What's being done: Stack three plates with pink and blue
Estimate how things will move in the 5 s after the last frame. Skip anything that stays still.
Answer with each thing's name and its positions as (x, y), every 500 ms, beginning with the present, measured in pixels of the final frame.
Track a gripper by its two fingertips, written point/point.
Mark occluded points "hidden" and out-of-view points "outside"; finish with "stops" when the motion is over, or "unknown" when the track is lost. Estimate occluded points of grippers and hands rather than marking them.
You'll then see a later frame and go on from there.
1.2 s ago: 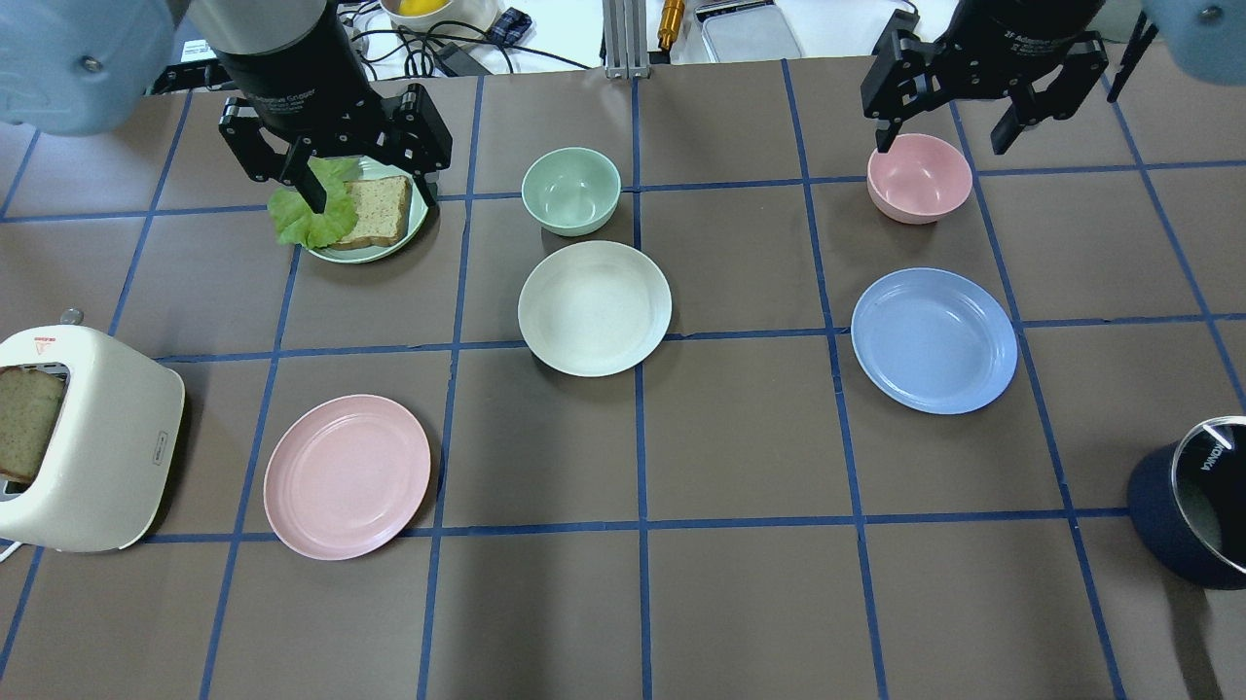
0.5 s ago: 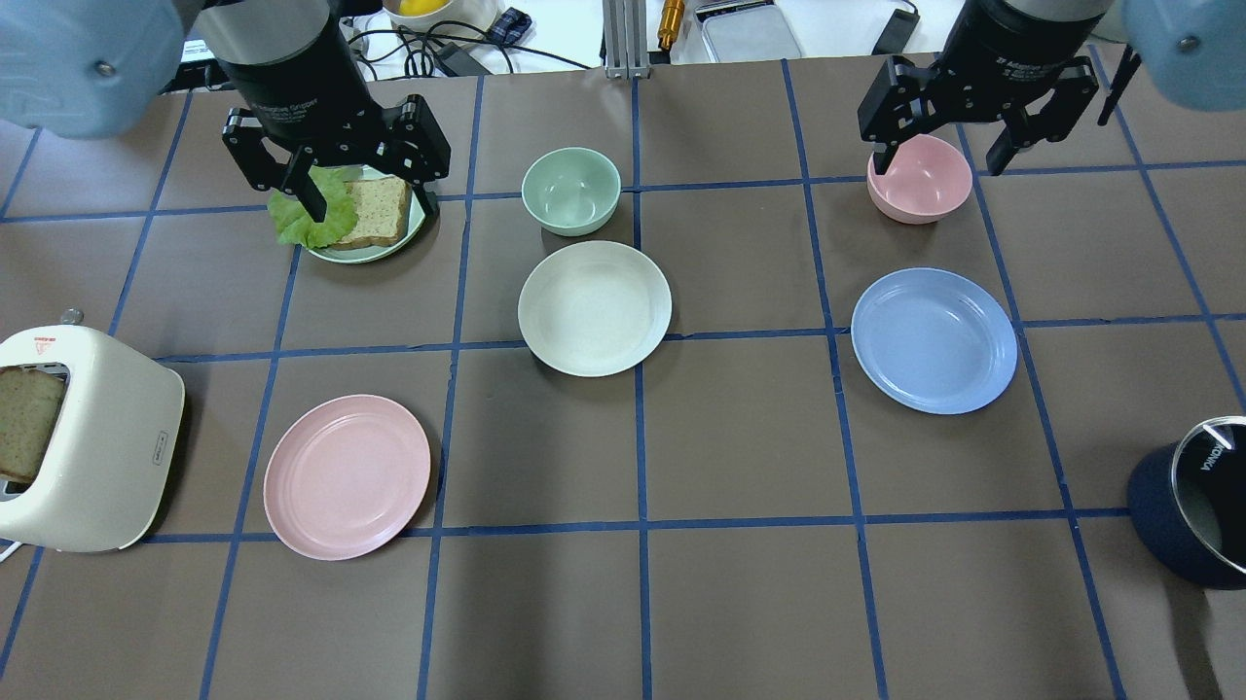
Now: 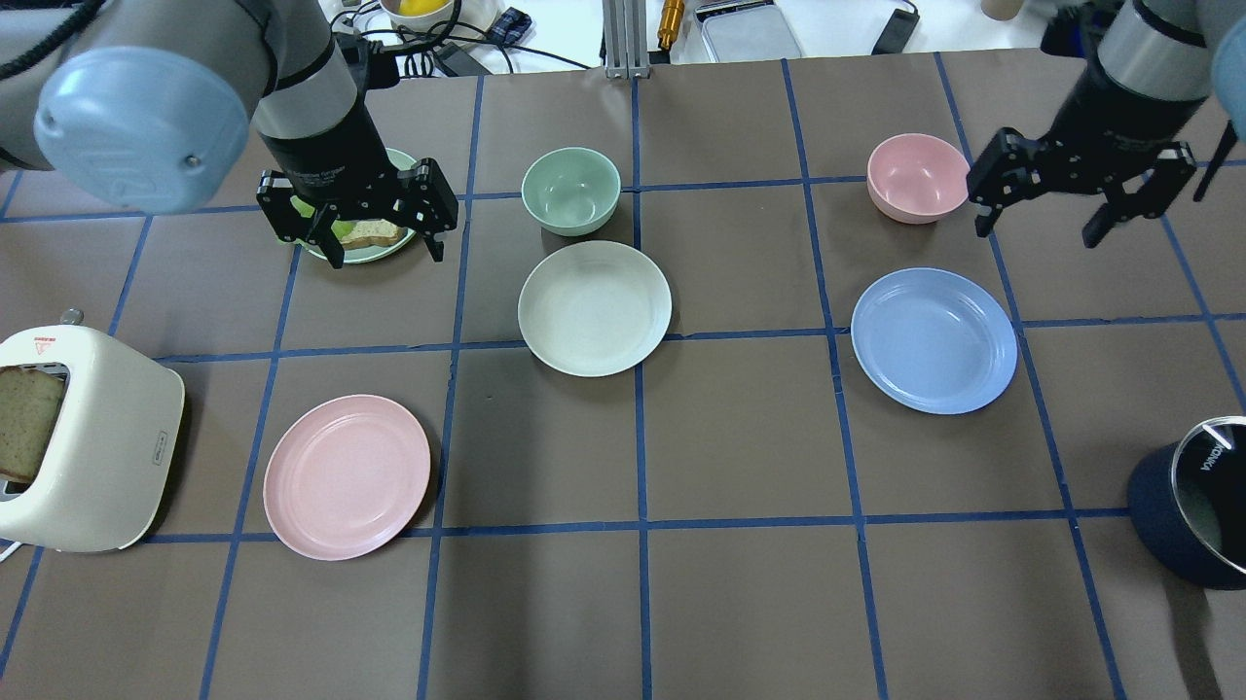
pink plate: (347, 476) (347, 476) (347, 476) (347, 476) (358, 433) (402, 355) (499, 309) (574, 276) (582, 288) (590, 305) (590, 305)
blue plate: (933, 340) (933, 340) (933, 340) (933, 340) (935, 340) (945, 335) (948, 308) (949, 286) (945, 278) (939, 276) (913, 275)
robot's left gripper: (345, 265)/(436, 258) (379, 383)/(459, 378) (396, 445)/(465, 441) (419, 456)/(447, 455) (432, 425)/(438, 425) (474, 336)/(478, 336) (588, 257)/(592, 257) (651, 258)/(654, 258) (653, 269)/(656, 269) (630, 258)/(677, 257) (535, 207)/(617, 204)
robot's right gripper: (981, 230)/(1080, 239) (1044, 290)/(1127, 295) (1012, 313)/(1077, 311) (989, 322)/(1049, 321) (991, 328)/(1031, 328) (995, 319)/(1010, 319) (1010, 297)/(1013, 297) (1024, 276)/(1028, 277) (1020, 270)/(1023, 270) (1022, 271)/(1026, 271) (990, 275)/(993, 275)

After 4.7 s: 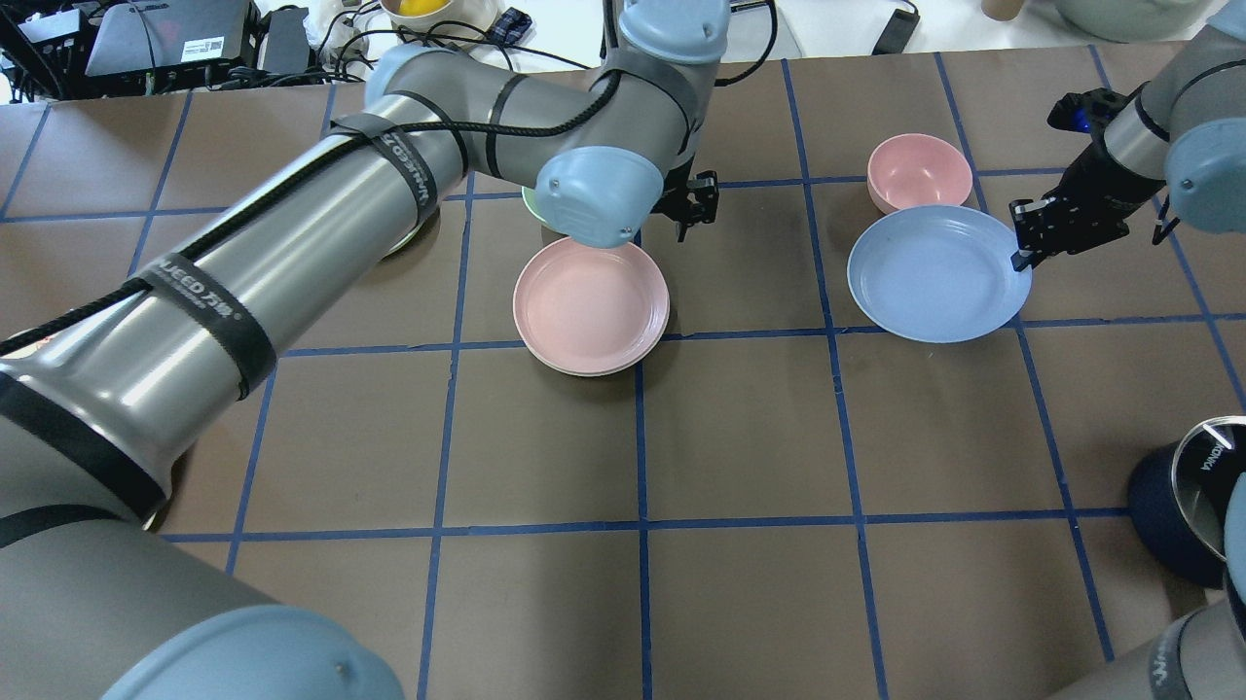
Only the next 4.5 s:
blue plate: (938, 272) (892, 278) (790, 271) (667, 272) (609, 274) (593, 290) stops
robot's left gripper: (598, 236)/(671, 234) (456, 195)/(543, 189) (341, 232)/(438, 219) stops
robot's right gripper: (1016, 267)/(1020, 267) (971, 276)/(974, 277) (867, 279)/(870, 280) (745, 280)/(748, 282) (677, 293)/(680, 295) (667, 297)/(672, 300) (659, 276)/(701, 297) (739, 182)/(816, 201) (846, 157)/(940, 158) (902, 177)/(1005, 171)

